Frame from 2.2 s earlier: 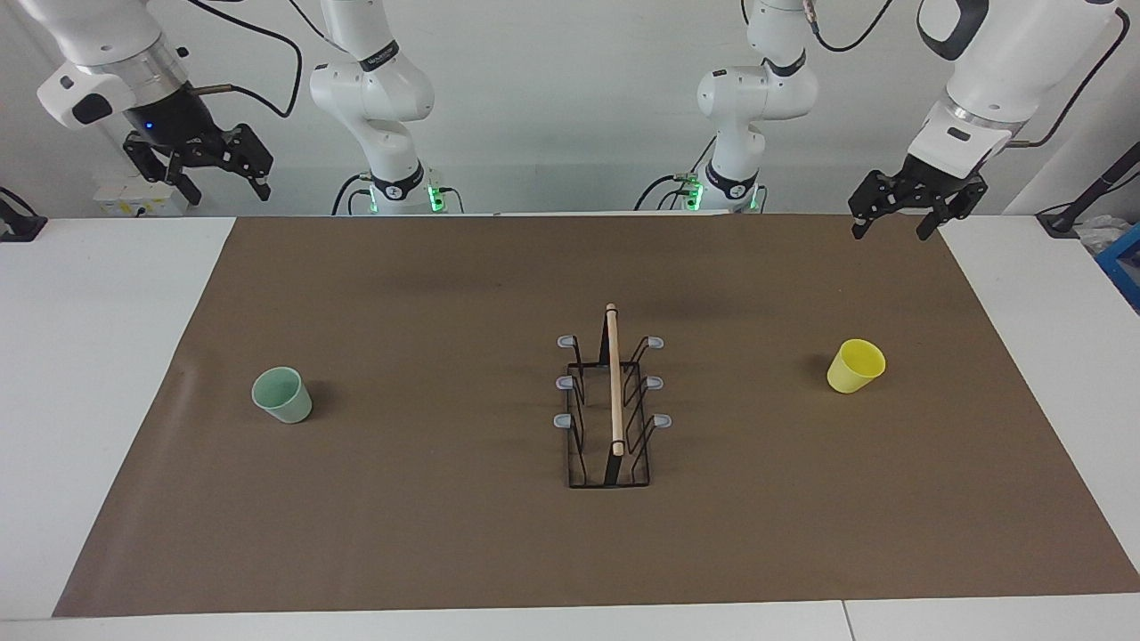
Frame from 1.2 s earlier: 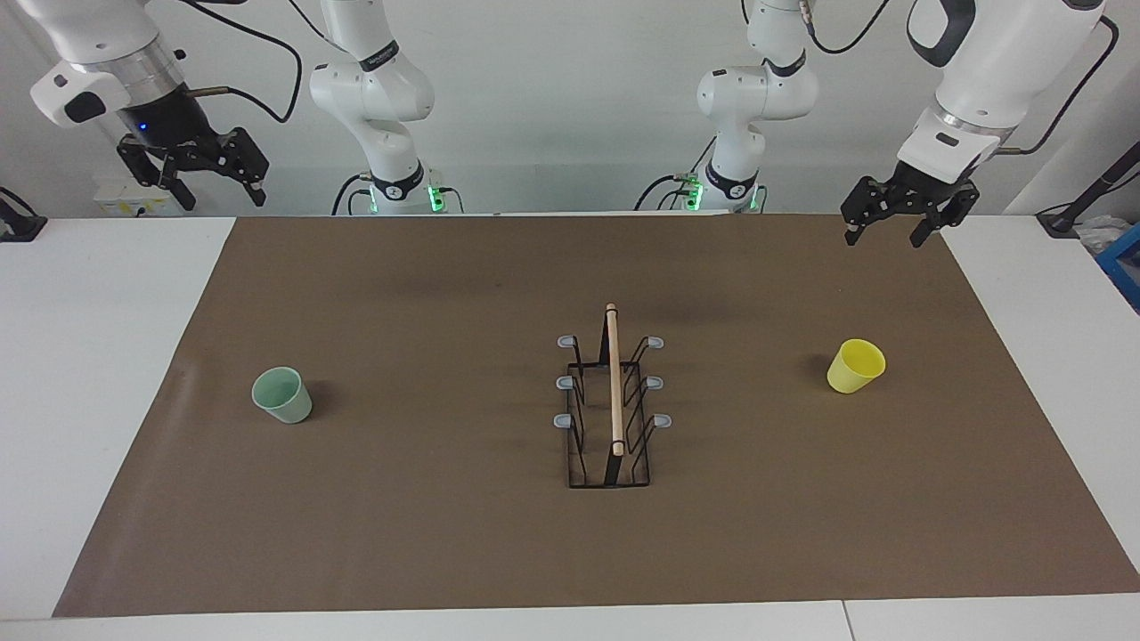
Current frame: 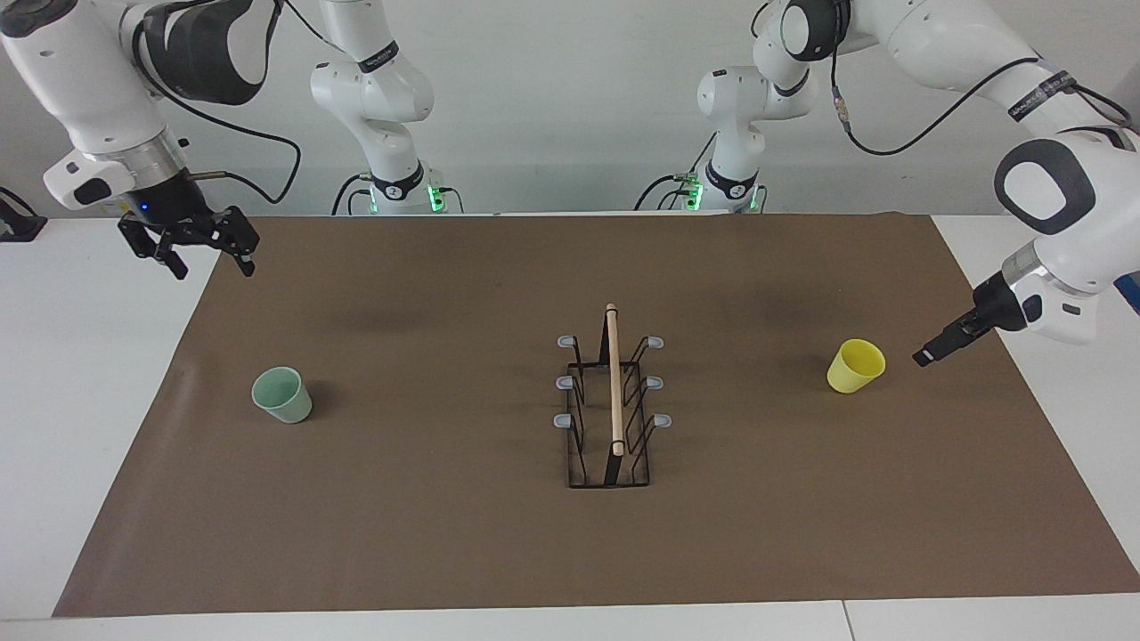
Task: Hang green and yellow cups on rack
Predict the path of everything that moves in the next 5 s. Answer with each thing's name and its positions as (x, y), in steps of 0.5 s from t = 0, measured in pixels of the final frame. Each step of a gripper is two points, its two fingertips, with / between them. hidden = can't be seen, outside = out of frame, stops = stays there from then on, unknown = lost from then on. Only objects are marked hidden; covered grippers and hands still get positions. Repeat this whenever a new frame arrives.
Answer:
robot's left gripper: (922, 358)/(953, 337) (934, 394)/(936, 359) (944, 403)/(922, 360) (932, 388)/(905, 346) (898, 377)/(868, 338) (892, 392)/(859, 355) (878, 391)/(844, 355) (870, 389)/(837, 354) (854, 391)/(823, 358) (858, 391)/(833, 367) (885, 397)/(859, 373)
robot's right gripper: (186, 274)/(248, 271) (192, 317)/(252, 315) (196, 352)/(253, 352) (203, 368)/(257, 367) (191, 375)/(248, 367) (200, 368)/(263, 356) (221, 364)/(282, 350) (219, 354)/(276, 332) (202, 346)/(255, 318) (202, 352)/(247, 319) (214, 366)/(251, 328)

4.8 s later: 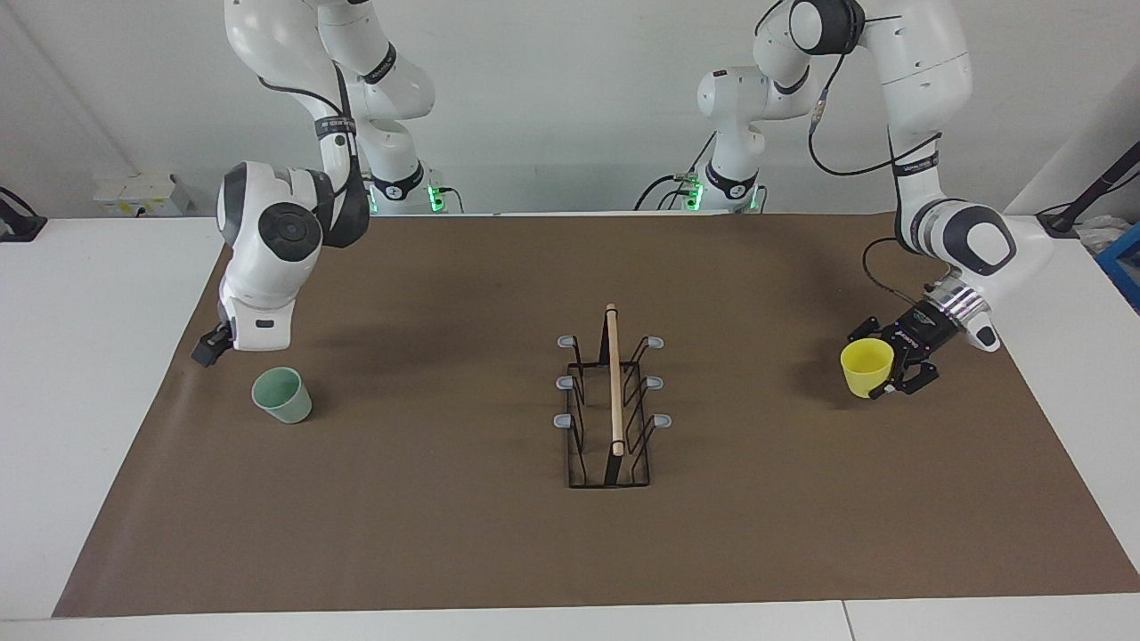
yellow cup: (867, 367) (881, 359) (876, 339) (847, 329) (808, 330) (769, 334) (730, 332) (707, 329) (692, 333) (682, 337) (670, 336)
robot's left gripper: (875, 396)/(848, 372) (891, 390)/(868, 366) (885, 370)/(871, 346) (854, 359)/(851, 336) (804, 361)/(808, 337) (760, 360)/(768, 338) (725, 353)/(741, 337) (701, 347)/(727, 333) (688, 354)/(714, 339) (674, 359)/(699, 345) (661, 354)/(686, 342)
robot's right gripper: (209, 360)/(250, 324) (222, 372)/(254, 333) (239, 393)/(260, 350) (246, 406)/(261, 361) (262, 407)/(274, 362) (264, 413)/(274, 367) (268, 416)/(278, 371) (288, 419)/(297, 376) (285, 419)/(293, 377) (282, 420)/(288, 379) (275, 421)/(281, 379)

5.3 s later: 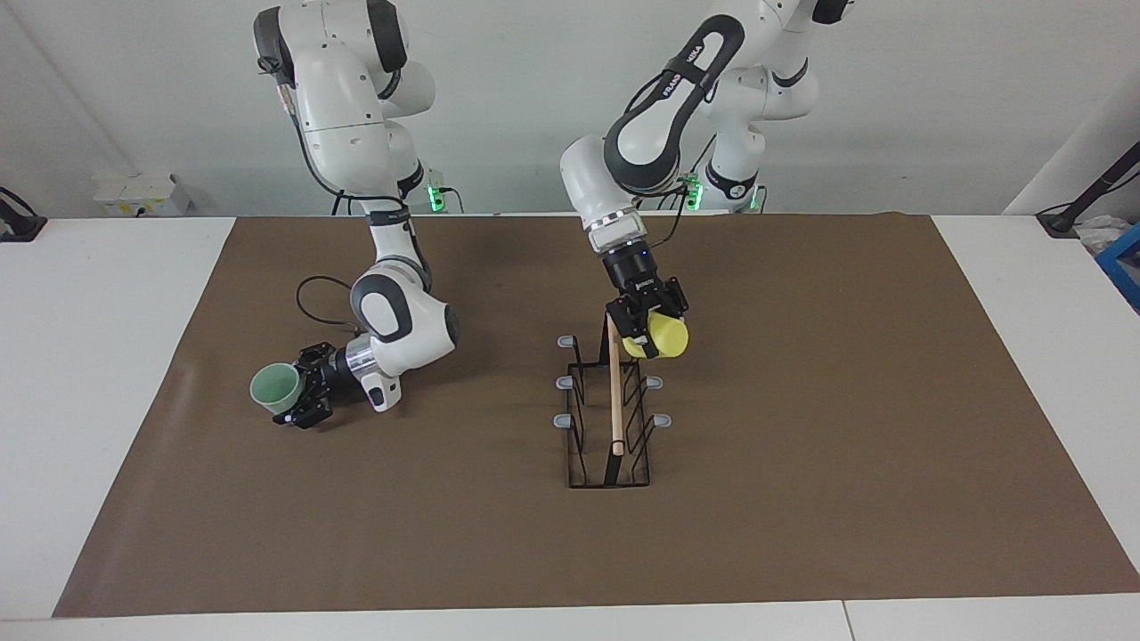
green cup: (280, 390) (279, 388) (275, 386) (268, 385) (259, 384) (221, 377) (205, 364) (221, 362) (252, 353) (288, 353) (340, 358)
yellow cup: (657, 335) (652, 355) stops
robot's left gripper: (659, 356)/(683, 343) (641, 356)/(675, 339) (645, 362)/(682, 343) (678, 365)/(718, 344) (718, 381)/(759, 362) (754, 383)/(797, 364) (807, 366)/(858, 352) (837, 316)/(893, 312) (858, 262)/(919, 265) (858, 244)/(920, 249) (856, 241)/(917, 246)
robot's right gripper: (276, 420)/(282, 379) (276, 419)/(281, 378) (268, 416)/(272, 384) (266, 414)/(269, 387) (241, 415)/(246, 386) (206, 407)/(217, 377) (206, 399)/(221, 370) (223, 397)/(243, 370) (252, 384)/(277, 358) (294, 382)/(323, 357) (336, 390)/(368, 364)

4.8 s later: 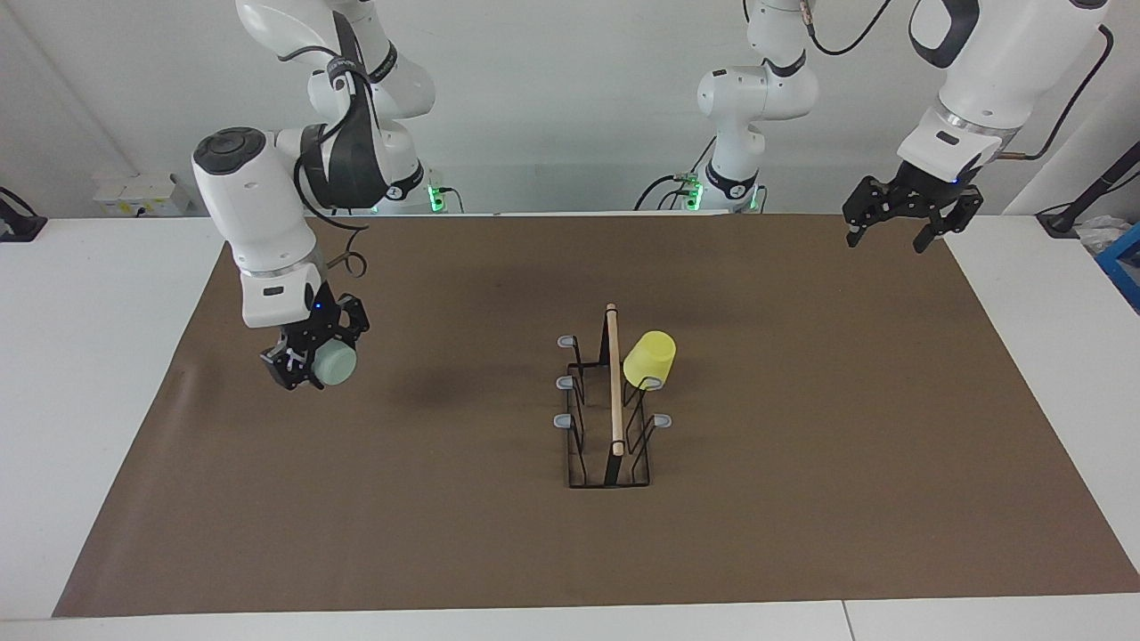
green cup: (324, 358) (367, 358) (406, 356) (421, 351) (429, 337) (454, 320) (489, 311) (492, 313) (518, 307) (527, 321) (542, 327)
robot's right gripper: (317, 388)/(347, 363) (366, 391)/(398, 364) (407, 391)/(441, 363) (426, 389)/(458, 356) (434, 370)/(465, 337) (457, 350)/(485, 317) (491, 341)/(520, 310) (500, 342)/(529, 312) (523, 335)/(550, 304) (528, 349)/(555, 320) (543, 355)/(569, 327)

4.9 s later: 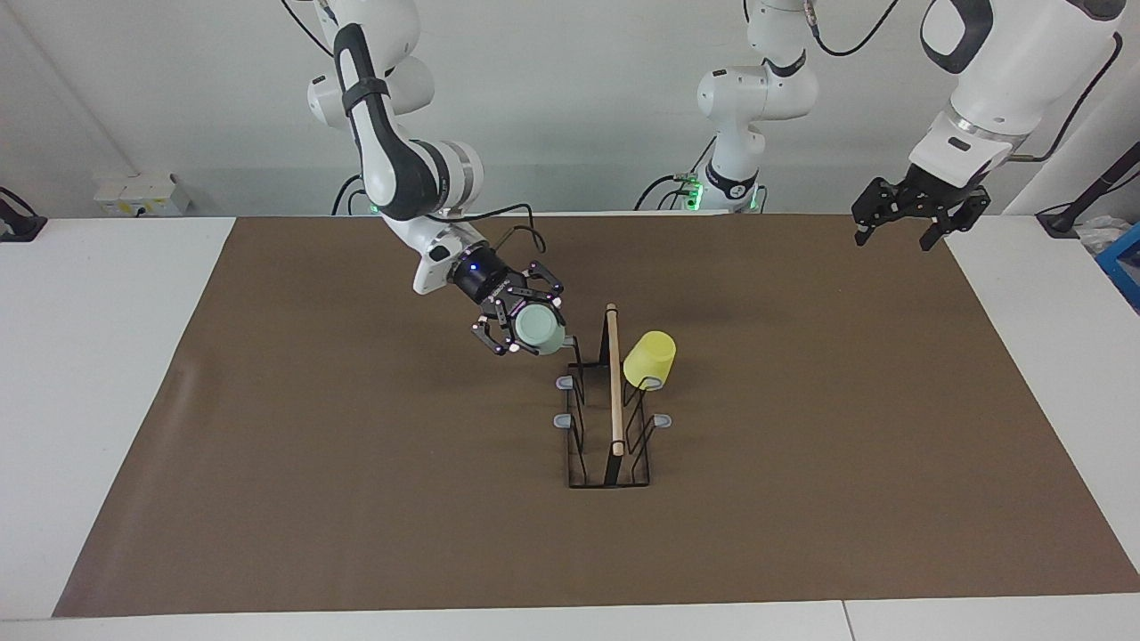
green cup: (540, 328) (550, 326) (553, 330) (559, 334) (568, 351) stops
robot's right gripper: (540, 356)/(566, 327) (551, 353)/(576, 324) (555, 358)/(581, 330) (564, 360)/(589, 332) (561, 363)/(590, 330) (552, 366)/(591, 323) (534, 372)/(576, 334) (516, 370)/(562, 335) (498, 372)/(545, 340) (488, 376)/(536, 344) (471, 385)/(519, 353)

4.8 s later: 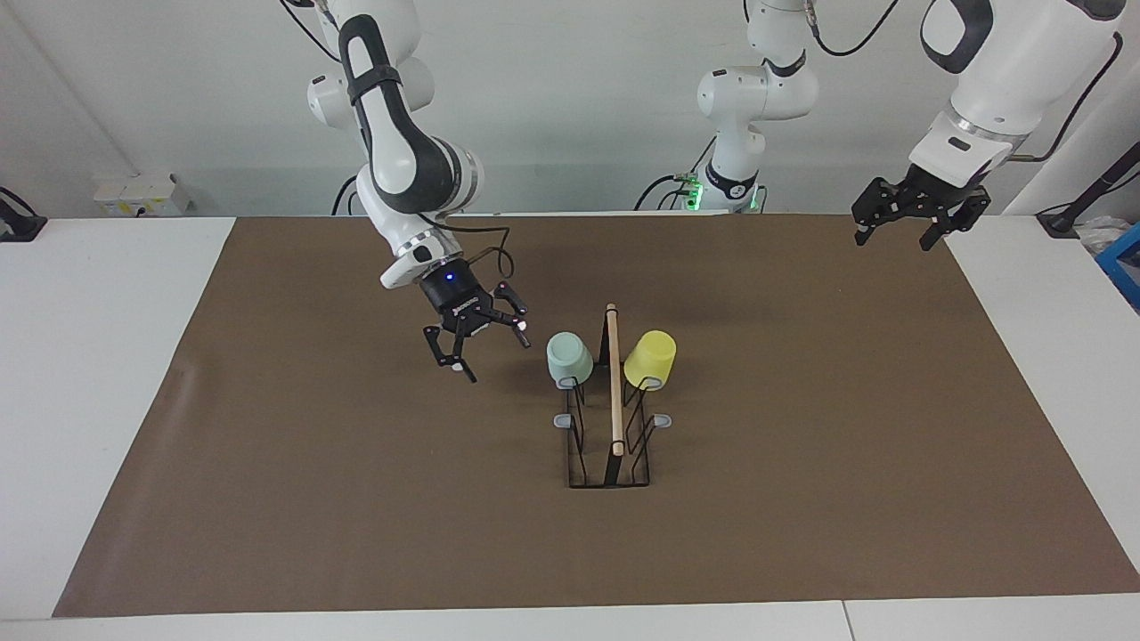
robot's right gripper: (476, 382)/(524, 350) (458, 391)/(505, 359) (436, 402)/(478, 368) (390, 409)/(422, 373) (344, 403)/(364, 366) (309, 382)/(319, 344) (268, 350)/(275, 309) (231, 334)/(241, 291) (227, 323)/(250, 278) (217, 304)/(258, 263) (203, 294)/(255, 264)

